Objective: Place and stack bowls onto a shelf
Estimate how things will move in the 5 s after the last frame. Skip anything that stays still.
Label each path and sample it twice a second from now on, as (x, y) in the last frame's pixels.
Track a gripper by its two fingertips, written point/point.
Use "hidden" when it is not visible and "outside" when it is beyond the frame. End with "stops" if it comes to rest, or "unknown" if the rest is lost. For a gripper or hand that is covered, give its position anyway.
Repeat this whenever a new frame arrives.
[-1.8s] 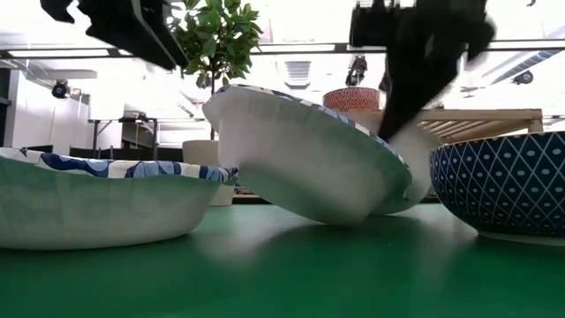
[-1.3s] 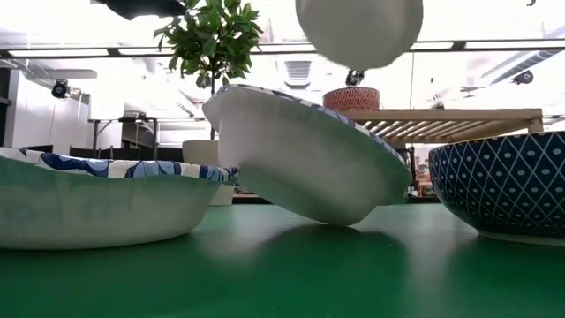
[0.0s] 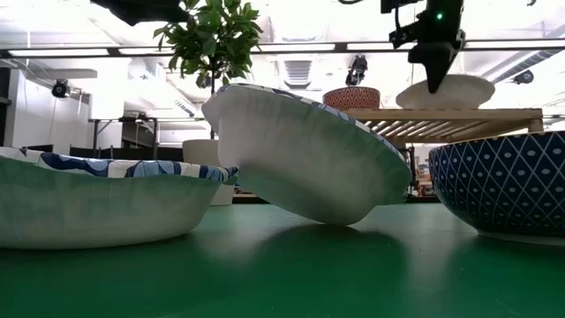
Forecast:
white paper bowl with blue rim: (307, 153) (307, 153) (307, 153) (307, 153) (307, 153) (307, 153) (307, 153) (307, 153) (305, 139) (300, 115) (347, 17)
white paper bowl with blue rim: (88, 199) (88, 199) (88, 199) (88, 199) (88, 199) (88, 199) (88, 199) (88, 199) (76, 200) (55, 203) (55, 203)
robot's right gripper: (432, 91)/(432, 90) (427, 94)/(428, 93) (422, 94)/(425, 92) (393, 59)/(399, 61) outside (328, 66)/(324, 78) (294, 47)/(295, 55) (296, 63)/(303, 97) (286, 139)/(293, 151) (296, 56)/(296, 57) outside

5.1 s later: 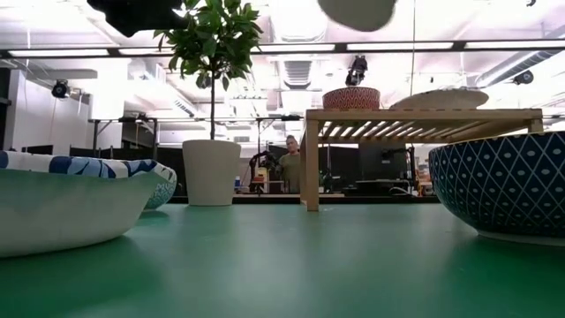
white paper bowl with blue rim: (357, 0) (428, 53) (432, 73) (436, 92) (437, 97) stops
teal patterned bowl: (143, 186) (143, 186) (143, 186) (143, 186) (143, 186) (143, 186) (143, 186) (143, 186) (154, 161) (165, 136) (239, 71)
robot's left gripper: (186, 24)/(180, 7) (188, 18)/outside (189, 17)/outside (188, 18)/outside (185, 26)/(181, 4) (144, 104)/(154, 88) (134, 147)/(146, 148) (134, 175)/(144, 183) (136, 188)/(139, 190) (132, 167)/(132, 168) (254, 31)/(254, 31)
robot's right gripper: outside (426, 41)/(426, 41) (425, 68)/(425, 68) (424, 76)/(425, 73) (403, 46)/(406, 48) outside outside outside outside outside outside/(428, 1)

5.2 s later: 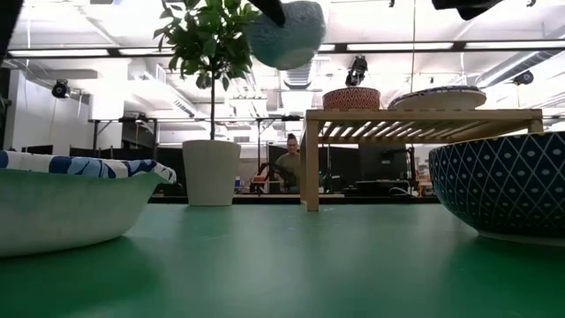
teal patterned bowl: (285, 34) (326, 50) (334, 62) (342, 73) (348, 82) (351, 86) stops
robot's left gripper: (279, 24)/(279, 24) (314, 46)/(314, 46) (336, 48)/(336, 48) (347, 67)/(347, 67) (348, 76)/(348, 76) (348, 74)/(349, 76) (321, 50)/(324, 48) (291, 6)/(291, 0) outside outside (205, 22)/(203, 15)
robot's right gripper: outside/(433, 4) outside outside outside outside outside outside outside outside outside/(455, 24) (457, 29)/(450, 49)

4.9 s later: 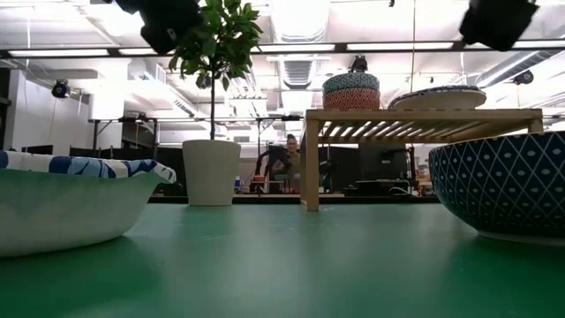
navy diamond-patterned bowl: (526, 186) (526, 186) (526, 186) (510, 187) (463, 58) (296, 0) (318, 0) (350, 50) (350, 74) stops
robot's left gripper: (200, 23)/(197, 15) (213, 10)/(211, 4) (212, 13)/(210, 7) (212, 14)/(210, 8) (216, 7)/(214, 1) (217, 2)/outside outside (214, 2)/outside (213, 6)/(211, 1) stops
robot's right gripper: (470, 22)/(462, 42) (461, 90)/(445, 103) (475, 155)/(457, 157) (464, 168)/(463, 168) (423, 87)/(423, 87) outside (339, 8)/(340, 8) (372, 51)/(372, 51) (374, 75)/(374, 76) (371, 75)/(375, 77) (368, 51)/(377, 57)

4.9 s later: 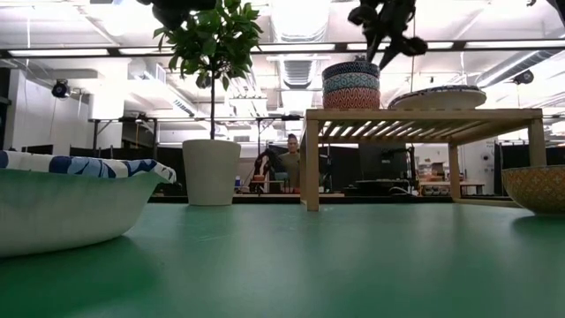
yellow patterned bowl: (547, 190) (547, 190) (547, 190) (547, 190) (547, 190) (547, 190) (529, 172) (435, 83) (332, 0) (344, 13) (350, 35)
robot's left gripper: (213, 6)/(210, 1) (204, 45)/(202, 39) (197, 70)/(196, 64) (200, 63)/(199, 58) (202, 60)/(201, 54) (205, 59)/(204, 53) (206, 58)/(204, 53) (211, 51)/(209, 45) stops
robot's right gripper: (369, 62)/(378, 67) outside/(383, 1) outside (438, 27)/(441, 38) (535, 132)/(542, 129) (547, 180)/(554, 175) (544, 190)/(545, 189) (460, 113)/(460, 113) outside outside (345, 25)/(345, 25)

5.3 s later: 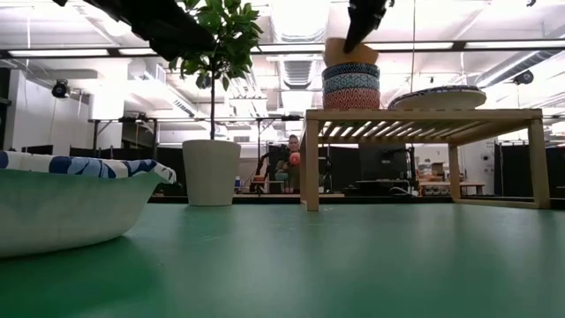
robot's left gripper: (213, 48)/(211, 44) (213, 49)/(211, 45) (212, 50)/(210, 46) (211, 52)/(209, 48) (210, 53)/(208, 49) (210, 53)/(208, 49) (204, 53)/(202, 48) (163, 39)/(157, 30) (171, 48)/(166, 41) (186, 56)/(182, 52) (187, 56)/(183, 52)
robot's right gripper: (346, 49)/(346, 49) (348, 60)/(348, 61) (348, 53)/(349, 54) (327, 37)/(328, 37) (329, 59)/(329, 59) (328, 43)/(328, 43) (326, 0)/(326, 0) (311, 9)/(311, 9) (340, 45)/(340, 45) (349, 62)/(349, 62) (348, 80)/(348, 80)

